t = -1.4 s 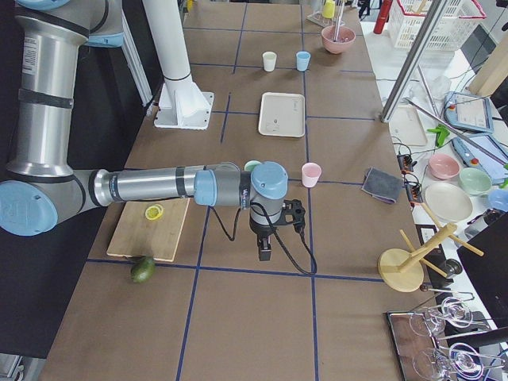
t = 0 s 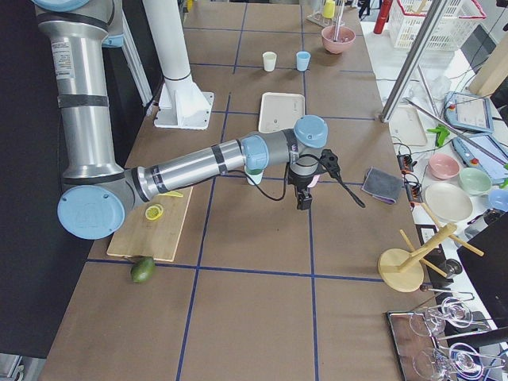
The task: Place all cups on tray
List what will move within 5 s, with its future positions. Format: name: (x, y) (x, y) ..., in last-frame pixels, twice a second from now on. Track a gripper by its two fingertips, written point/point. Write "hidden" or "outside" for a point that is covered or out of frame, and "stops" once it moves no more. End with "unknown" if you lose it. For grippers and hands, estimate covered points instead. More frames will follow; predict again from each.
pink cup: (311, 175) (311, 175) (311, 175) (311, 175) (310, 175) (307, 157) (305, 138) (302, 121) (298, 122) stops
robot's left gripper: outside outside outside outside outside outside outside outside outside outside (294, 0)/(291, 7)
robot's right gripper: (291, 185)/(300, 207) (309, 166)/(315, 186) (316, 165)/(321, 183) (315, 169)/(319, 186) (313, 172)/(316, 184) (315, 164)/(315, 165) (310, 133)/(310, 134) (300, 124)/(300, 125) (298, 119)/(297, 126) (305, 113)/(303, 129) (314, 143)/(318, 162)

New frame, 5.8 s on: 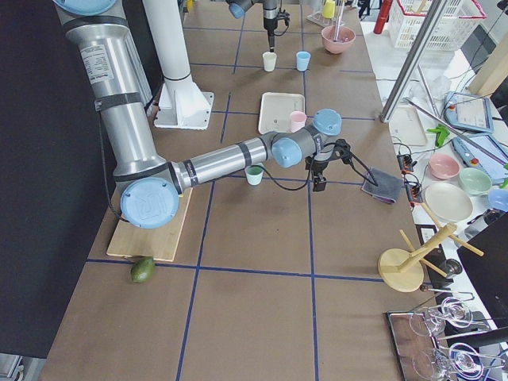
cream cup: (269, 61) (269, 61) (269, 61) (270, 67) (270, 75) (271, 84) (271, 93) stops
robot's left gripper: (271, 42)/(272, 50) (266, 48)/(268, 56) (266, 51)/(268, 58) (268, 55)/(268, 57) (273, 61)/(273, 62) (267, 80)/(267, 80) (267, 86)/(268, 87) (266, 69)/(271, 76) (268, 52)/(272, 60) stops
robot's right gripper: (308, 170)/(315, 190) (308, 170)/(315, 190) (308, 169)/(315, 189) (308, 169)/(315, 189) (308, 170)/(315, 190) (308, 170)/(315, 190) (308, 170)/(315, 190) (301, 162)/(305, 182) (270, 165)/(271, 184) (253, 169)/(254, 187) (251, 169)/(252, 186)

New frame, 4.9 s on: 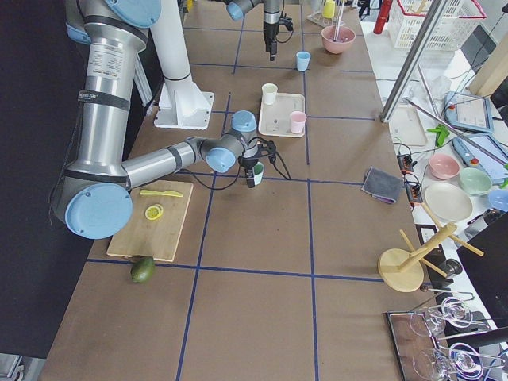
green cup: (255, 173) (257, 163) (258, 154) (262, 141) (266, 127) (269, 119) (268, 120) hidden hidden hidden hidden
robot's left gripper: (268, 51)/(272, 59) (268, 51)/(272, 59) (268, 51)/(272, 59) (268, 51)/(272, 60) (268, 51)/(272, 60) (268, 51)/(272, 60) (269, 50)/(273, 59) (280, 39)/(282, 48) (295, 31)/(297, 40) (300, 38)/(303, 46) (300, 45)/(303, 53)
robot's right gripper: (250, 169)/(252, 186) (253, 171)/(254, 180) (257, 164)/(257, 165) (264, 130)/(264, 130) (268, 118)/(268, 119) (266, 121)/(266, 124) (274, 114)/(271, 126) (290, 125)/(290, 141) (294, 148)/(298, 166) (293, 153)/(298, 171) (293, 152)/(298, 171)

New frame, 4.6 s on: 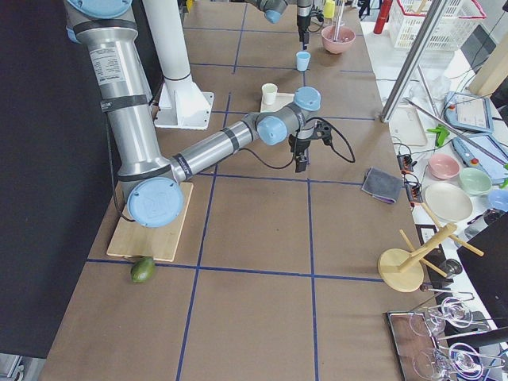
blue cup: (302, 61) (303, 61) (303, 61) (302, 66) (299, 77) (297, 88) (295, 94) stops
robot's left gripper: (301, 40)/(305, 48) (299, 46)/(302, 54) (299, 51)/(302, 56) (304, 54)/(304, 54) (300, 68)/(300, 68) (293, 86)/(294, 86) (289, 82)/(296, 88) (289, 50)/(293, 60) (300, 12)/(298, 22) outside outside
robot's right gripper: (293, 153)/(298, 171) (293, 152)/(298, 171) (293, 153)/(298, 171) (293, 152)/(298, 170) (293, 151)/(298, 170) (293, 152)/(298, 170) (294, 151)/(298, 170) (294, 149)/(298, 167) (298, 168)/(305, 187) (286, 211)/(296, 234) (275, 226)/(280, 252)

